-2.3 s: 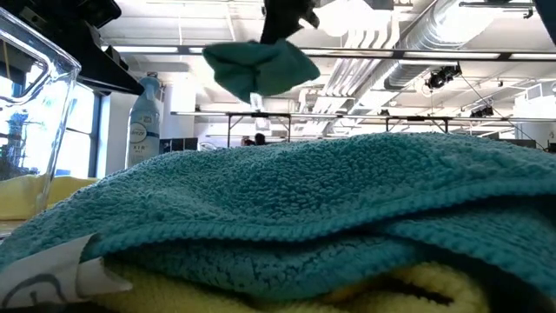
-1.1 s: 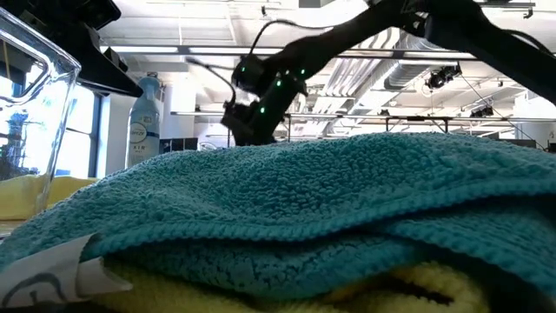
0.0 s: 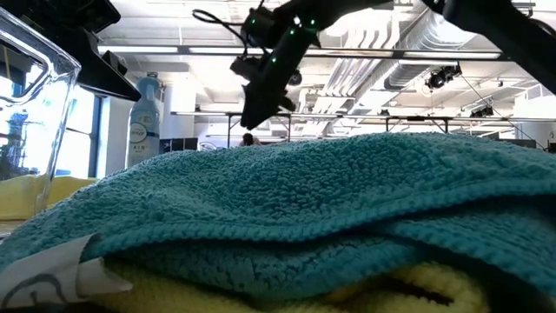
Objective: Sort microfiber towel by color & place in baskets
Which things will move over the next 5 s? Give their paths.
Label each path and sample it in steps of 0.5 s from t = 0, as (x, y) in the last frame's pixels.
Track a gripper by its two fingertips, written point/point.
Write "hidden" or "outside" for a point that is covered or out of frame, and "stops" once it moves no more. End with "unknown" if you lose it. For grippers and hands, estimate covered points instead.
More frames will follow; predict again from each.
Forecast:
yellow microfiber towel: (45, 197) (45, 197) (45, 197) (45, 197) (44, 198) (42, 195) (49, 146) (55, 50) (22, 17) (13, 56) (4, 96)
robot's left gripper: (140, 96)/(135, 93) (140, 96)/(135, 93) (144, 96)/(140, 93) (144, 110)/(142, 105) (103, 175)/(96, 173) (86, 210)/(81, 213) (101, 122)/(100, 122) outside outside outside outside
robot's right gripper: (244, 126)/(249, 128) (287, 106)/(292, 110) (371, 104)/(375, 109) (379, 118)/(381, 124) (376, 113)/(379, 120) (375, 113)/(378, 119) (376, 113)/(379, 119) stops

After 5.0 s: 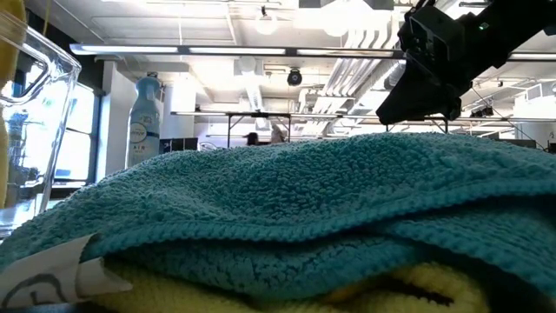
yellow microfiber towel: (4, 96) (8, 143) (12, 146) (14, 137) stops
teal microfiber towel: hidden hidden hidden hidden hidden hidden hidden hidden hidden (363, 81) (292, 90)
robot's left gripper: outside outside outside outside (56, 82)/(42, 80) (130, 95)/(123, 90) (136, 94)/(129, 87) (136, 94)/(129, 88) (129, 110)/(122, 107) (129, 122)/(123, 121) (131, 115)/(125, 114)
robot's right gripper: (378, 117)/(381, 122) (380, 115)/(383, 121) (381, 114)/(384, 120) (381, 114)/(384, 120) (399, 112)/(402, 117) (485, 144)/(491, 145) (492, 189)/(499, 190) (485, 212)/(489, 213) (440, 106)/(440, 106) (348, 8)/(348, 8) (269, 46)/(269, 46)

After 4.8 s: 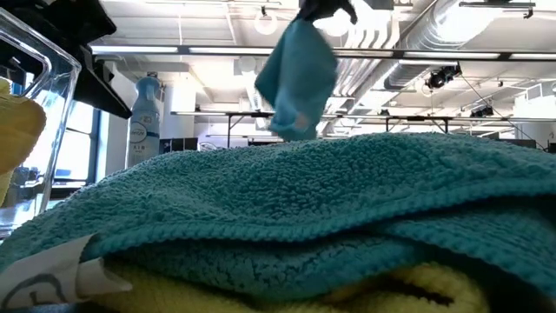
teal microfiber towel: (298, 80) (282, 104) (266, 128) (254, 147) stops
robot's left gripper: (132, 115)/(126, 112) (129, 118)/(124, 116) (130, 117)/(124, 116) (129, 118)/(123, 116) (129, 118)/(123, 116) (127, 119)/(121, 117) (124, 123)/(118, 121) (124, 120)/(118, 117) (165, 82)/(162, 74) (227, 80)/(229, 76) (241, 164)/(243, 168)
robot's right gripper: (294, 24)/(294, 24) (241, 74)/(241, 74) (240, 144)/(240, 144) (241, 183)/(241, 183) (237, 160)/(243, 162) (251, 140)/(256, 141) (270, 87)/(275, 88) (327, 98)/(333, 99) (410, 110)/(414, 116) (428, 136)/(431, 142) (438, 142)/(440, 148)

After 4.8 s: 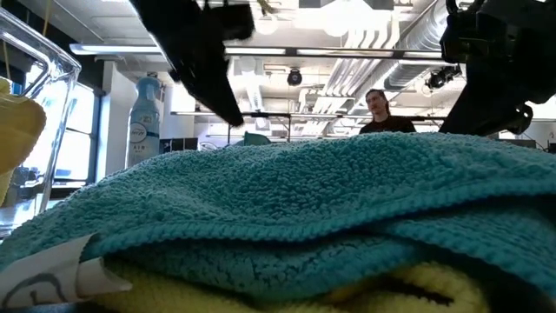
yellow microfiber towel: hidden hidden hidden hidden hidden hidden (224, 78) (169, 37) hidden hidden hidden
robot's left gripper: (243, 129)/(245, 129) (235, 190)/(236, 192) (249, 113)/(249, 113) (249, 117)/(250, 116) (246, 203)/(249, 209) (255, 154)/(256, 154) (213, 70)/(213, 70) outside outside outside outside

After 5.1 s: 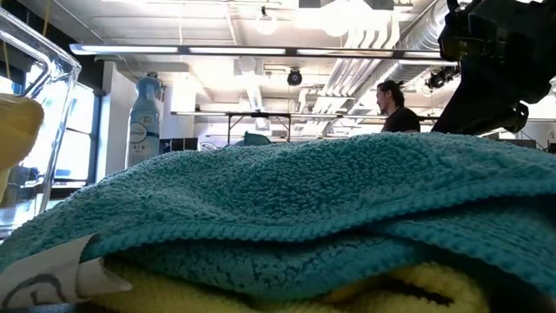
teal microfiber towel: hidden hidden hidden hidden hidden hidden hidden hidden hidden (278, 141) (305, 106)
robot's left gripper: outside outside outside outside (153, 85)/(149, 85) (168, 98)/(163, 94) (162, 95)/(157, 89) stops
robot's right gripper: (432, 139)/(435, 145) (432, 138)/(434, 144) (432, 138)/(434, 144) (427, 137)/(429, 142) (347, 73)/(350, 83) (282, 28)/(285, 38) (256, 134)/(260, 137) (253, 148)/(263, 152) (301, 208)/(312, 206) (297, 203)/(299, 202) (315, 79)/(315, 79)

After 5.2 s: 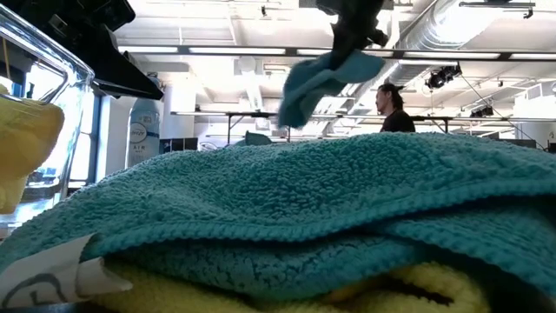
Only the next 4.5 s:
teal microfiber towel: (323, 83) (302, 123) hidden hidden (270, 143) stops
robot's left gripper: (163, 95)/(158, 89) (162, 97)/(157, 92) (160, 101)/(154, 97) (158, 103)/(153, 99) (158, 103)/(152, 99) (158, 103)/(153, 98) (159, 102)/(154, 97) (165, 94)/(161, 89) (231, 45)/(230, 37) (302, 79)/(301, 67)
robot's right gripper: (333, 71)/(333, 71) (308, 117)/(308, 117) (283, 167)/(283, 167) (282, 188)/(287, 187) (282, 135)/(289, 136) (306, 126)/(313, 127) (389, 125)/(395, 129) (416, 141)/(421, 145) (418, 132)/(423, 137) (423, 133)/(427, 138)

